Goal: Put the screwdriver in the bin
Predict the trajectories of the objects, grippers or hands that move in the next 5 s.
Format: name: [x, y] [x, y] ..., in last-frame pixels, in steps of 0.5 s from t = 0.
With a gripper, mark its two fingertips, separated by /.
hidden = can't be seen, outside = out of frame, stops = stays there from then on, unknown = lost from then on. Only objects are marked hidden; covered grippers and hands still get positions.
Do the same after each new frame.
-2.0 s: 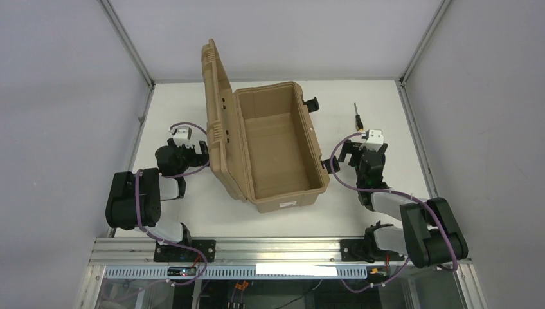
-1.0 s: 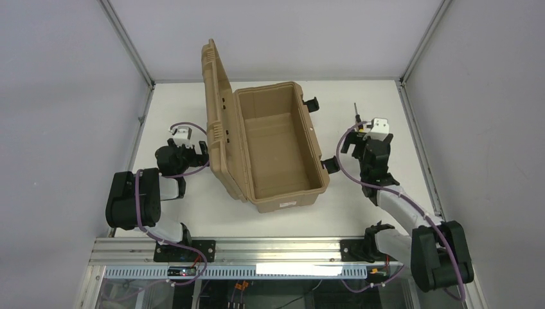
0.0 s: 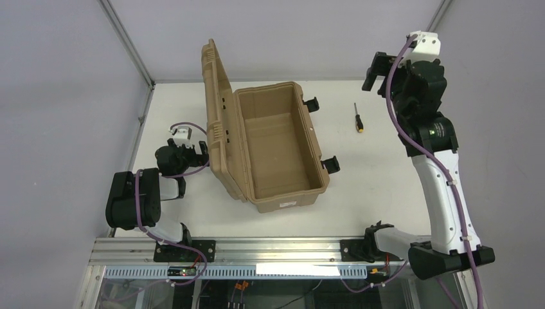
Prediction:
black and yellow screwdriver: [359, 119] [359, 119] [359, 119] [359, 119] [359, 119] [359, 119] [360, 119] [368, 104] [384, 69] [389, 57] hidden
right gripper: [365, 90]/[409, 96] [370, 73]/[417, 79] [368, 71]/[409, 76] [360, 89]/[391, 92] [351, 117]/[379, 121] [351, 125]/[371, 128] [357, 125]/[363, 126] [365, 112]/[372, 112] [381, 80]/[388, 81] [384, 72]/[393, 74] [330, 87]/[339, 87]

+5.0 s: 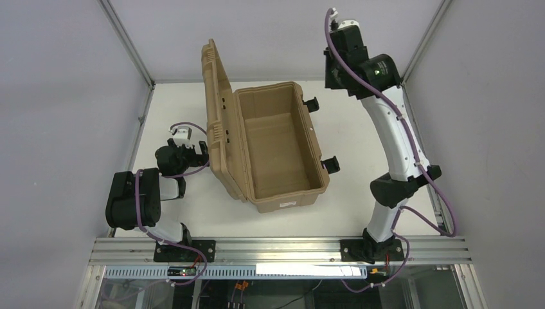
right gripper: [329, 87]/[338, 87] [291, 102]/[300, 100] [265, 122]/[274, 120] [270, 150]/[277, 148] [271, 164]/[278, 162] [272, 169]/[281, 166] [260, 172]/[289, 165] [257, 157]/[288, 150] [255, 134]/[289, 127] [264, 117]/[300, 111] [316, 99]/[353, 97]

